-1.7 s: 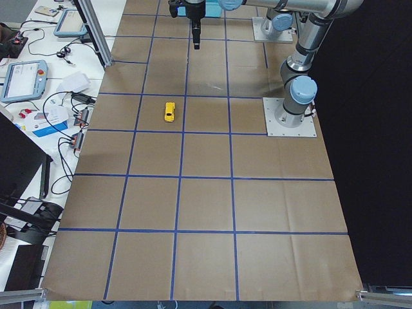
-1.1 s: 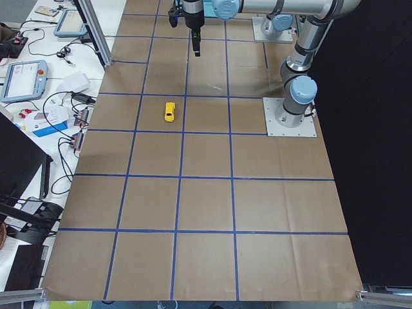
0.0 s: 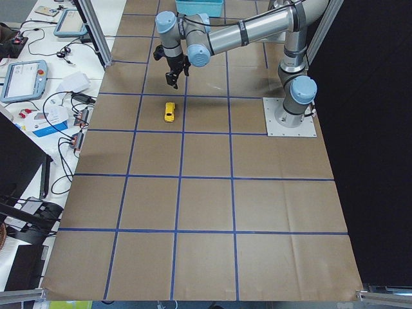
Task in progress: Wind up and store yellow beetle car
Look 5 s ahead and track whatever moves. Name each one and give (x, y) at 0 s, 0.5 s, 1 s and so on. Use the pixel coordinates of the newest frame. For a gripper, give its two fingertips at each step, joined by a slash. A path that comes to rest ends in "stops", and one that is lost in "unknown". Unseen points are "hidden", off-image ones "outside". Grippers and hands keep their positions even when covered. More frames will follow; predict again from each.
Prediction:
robot's left gripper: (177, 88)/(187, 76) (170, 96)/(185, 89) (165, 98)/(181, 95) (163, 102)/(179, 102) (159, 105)/(174, 106) (160, 109)/(176, 110) (161, 110)/(176, 110) (164, 111)/(174, 111) (165, 111)/(173, 111) (165, 112)/(173, 113) (164, 116)/(172, 117)

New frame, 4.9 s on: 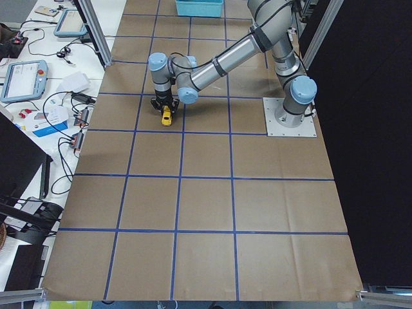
yellow beetle toy car: (167, 116) (167, 119) (166, 123) (166, 126) (167, 128) (167, 131) (168, 129) (168, 127) (169, 124) (171, 110) hidden
robot's left gripper: (164, 115)/(172, 115) (163, 119)/(172, 120) (163, 122)/(172, 122) (164, 124)/(172, 125) (164, 127)/(172, 127) (165, 130)/(173, 131) (165, 130)/(173, 131) (160, 129)/(177, 131) stops

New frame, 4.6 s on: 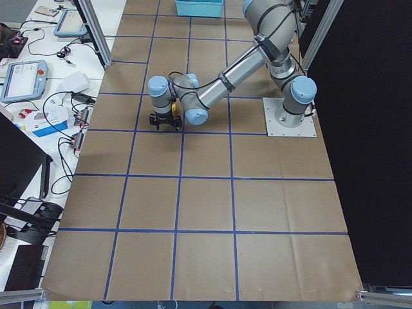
yellow beetle toy car: (172, 108) hidden hidden hidden hidden hidden (176, 53) stops
robot's left gripper: (160, 129)/(177, 130) (160, 129)/(177, 130) (159, 129)/(176, 130) (158, 127)/(175, 128) (158, 114)/(176, 114) (159, 90)/(177, 86) (168, 68)/(183, 61) (179, 55)/(189, 45) (187, 51)/(189, 39) (189, 49)/(189, 36) (191, 48)/(191, 35)
robot's right gripper: outside outside outside outside outside outside outside outside outside (193, 15)/(191, 7) (192, 25)/(189, 16)

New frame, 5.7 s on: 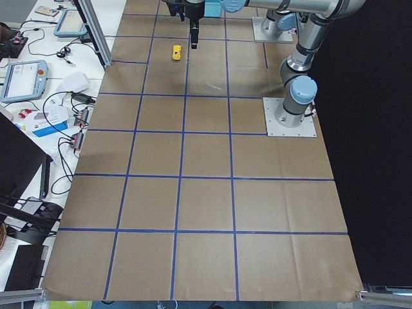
yellow beetle toy car: (176, 53) (176, 53) (176, 53) (176, 53) (176, 53) (176, 53) (176, 51) (176, 50) (173, 38) hidden hidden
robot's right gripper: (194, 27)/(184, 22) (191, 30)/(178, 27) (188, 37)/(174, 34) (187, 43)/(173, 42) (186, 48)/(172, 47) (185, 51)/(171, 51) (183, 53)/(171, 52) (180, 52)/(173, 51) (178, 40)/(171, 39) (178, 26)/(172, 23) (181, 10)/(177, 5)

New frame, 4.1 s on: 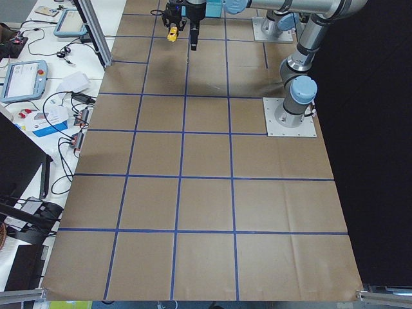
robot's right gripper: (178, 36)/(171, 34) (179, 21)/(173, 18) (182, 5)/(179, 1) outside outside outside (202, 3)/outside (204, 6)/(204, 2) (204, 6)/(204, 1) outside outside

